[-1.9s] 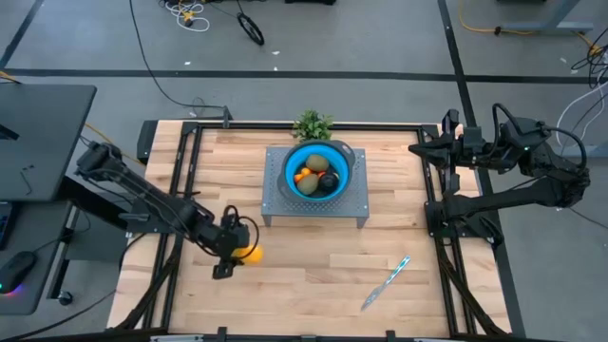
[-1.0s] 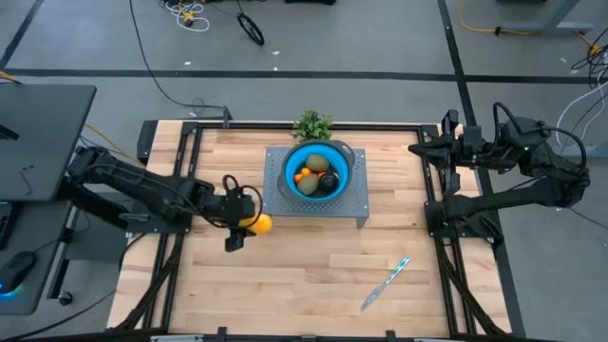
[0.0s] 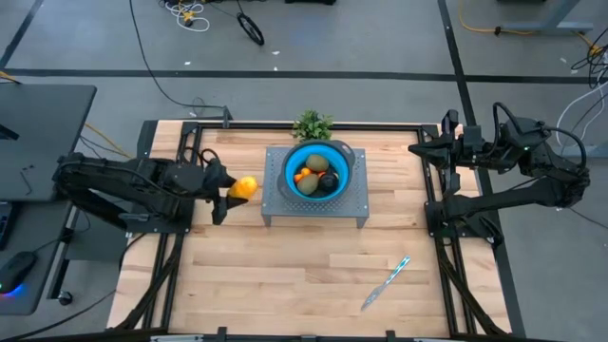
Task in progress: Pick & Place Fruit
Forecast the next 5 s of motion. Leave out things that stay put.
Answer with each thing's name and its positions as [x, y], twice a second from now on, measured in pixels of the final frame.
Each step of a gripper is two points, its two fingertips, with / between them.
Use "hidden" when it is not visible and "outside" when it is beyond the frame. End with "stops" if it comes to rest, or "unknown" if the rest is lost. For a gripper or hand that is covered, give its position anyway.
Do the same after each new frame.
yellow mango: [242, 188] [247, 177] [249, 167] [250, 158] [247, 143] [254, 139] [267, 145] [278, 150] [277, 138] [275, 130] [288, 138]
robot's left gripper: [245, 186]/[248, 200] [253, 174]/[255, 188] [255, 165]/[258, 179] [256, 155]/[259, 169] [252, 140]/[255, 156] [254, 133]/[258, 148] [280, 148]/[283, 163] [284, 150]/[287, 165] [283, 140]/[287, 155] [276, 126]/[280, 142] [289, 135]/[293, 150]

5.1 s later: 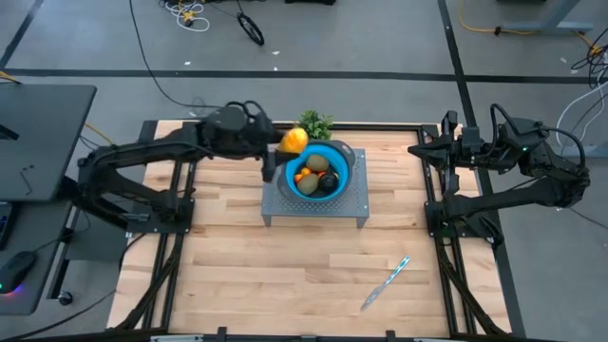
yellow mango: [293, 142] [303, 153] [312, 160] [312, 160] [313, 158] [313, 157] [313, 163] [311, 167] stops
robot's left gripper: [294, 139]/[298, 154] [304, 152]/[307, 166] [311, 159]/[314, 172] [312, 160]/[315, 174] [311, 157]/[315, 172] [310, 154]/[314, 169] [311, 155]/[315, 172] [308, 156]/[313, 177] [303, 150]/[308, 171] [303, 153]/[307, 169] [305, 160]/[306, 169]

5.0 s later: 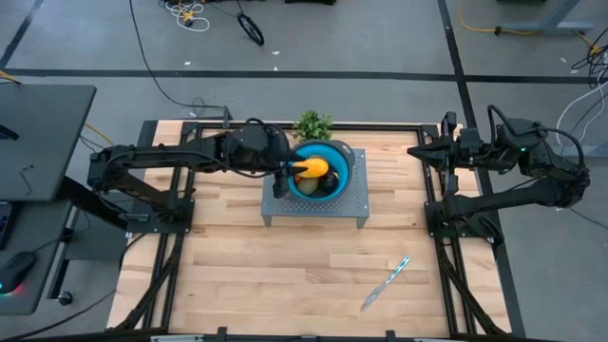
robot's left gripper: [305, 160]/[306, 169] [305, 163]/[306, 166] [306, 165]/[306, 165] [294, 162]/[294, 162] [285, 158]/[285, 158] [277, 177]/[277, 177] [257, 163]/[257, 164] [255, 160]/[255, 160] stops
robot's right gripper: [406, 151]/[406, 151] [406, 151]/[406, 151] [406, 151]/[406, 151] [406, 151]/[406, 151] [406, 151]/[406, 151] [405, 154]/[405, 154] [396, 157]/[396, 157] [393, 167]/[393, 167] [383, 199]/[383, 199] [375, 228]/[375, 228] [375, 244]/[375, 244]

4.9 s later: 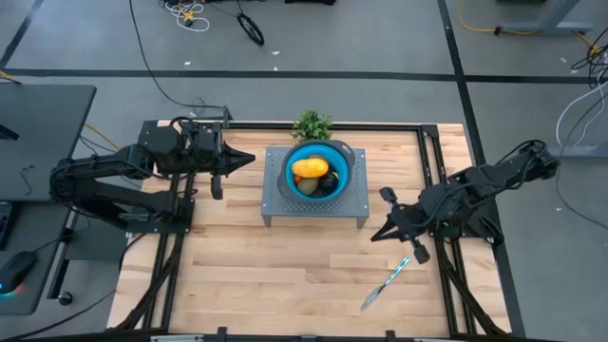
robot's right gripper: [373, 240]/[373, 240] [391, 257]/[391, 257] [396, 267]/[396, 267] [392, 273]/[392, 273] [397, 275]/[397, 275] [409, 269]/[409, 269] [410, 268]/[410, 268] [401, 273]/[401, 273] [404, 271]/[402, 268] [409, 276]/[398, 261] [410, 272]/[399, 257]

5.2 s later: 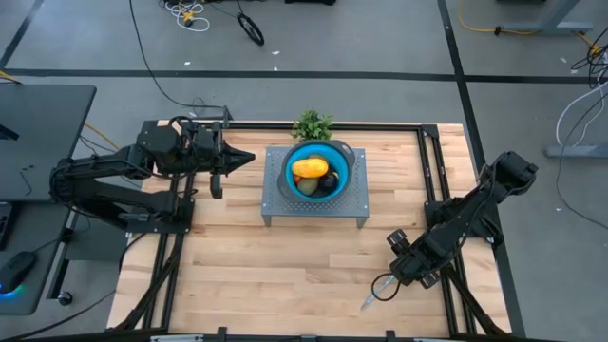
knife with blue patterned handle: [386, 282] [386, 282] [386, 282] [386, 284] [385, 284] [385, 284] [385, 285] [386, 286] [385, 287] [378, 287] [366, 285]
robot's left gripper: [255, 156]/[255, 157] [255, 156]/[255, 157] [255, 157]/[255, 157] [255, 157]/[255, 157] [255, 156]/[255, 157] [255, 156]/[255, 157] [255, 156]/[255, 157] [255, 157]/[255, 157] [252, 158]/[252, 158] [243, 160]/[243, 160] [240, 161]/[240, 161]
robot's right gripper: [409, 271]/[398, 256] [409, 269]/[399, 256] [408, 268]/[400, 258] [407, 267]/[402, 261] [407, 266]/[403, 261] [408, 267]/[405, 264] [408, 268]/[405, 265] [407, 270]/[404, 267] [407, 271]/[404, 267] [408, 271]/[405, 268] [393, 272]/[390, 268]

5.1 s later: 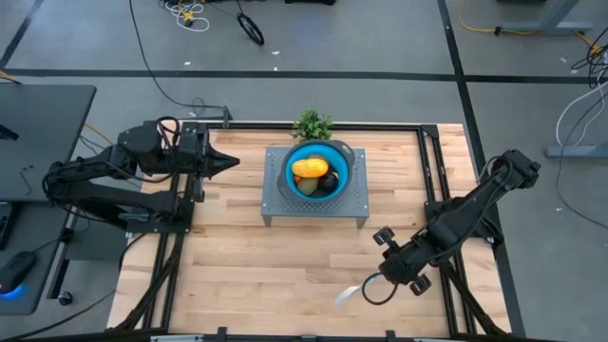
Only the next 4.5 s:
knife with blue patterned handle: [364, 285] [345, 279] [343, 253] [352, 204] [367, 152] [391, 126] [393, 128] [385, 140] [378, 153] [371, 162]
robot's right gripper: [388, 271]/[385, 267] [372, 275]/[369, 270] [364, 256]/[362, 251] [364, 225]/[363, 220] [375, 169]/[376, 165] [395, 149]/[396, 144] [397, 154]/[397, 150] [387, 173]/[387, 169] [383, 184]/[384, 181] [384, 187]/[384, 183]

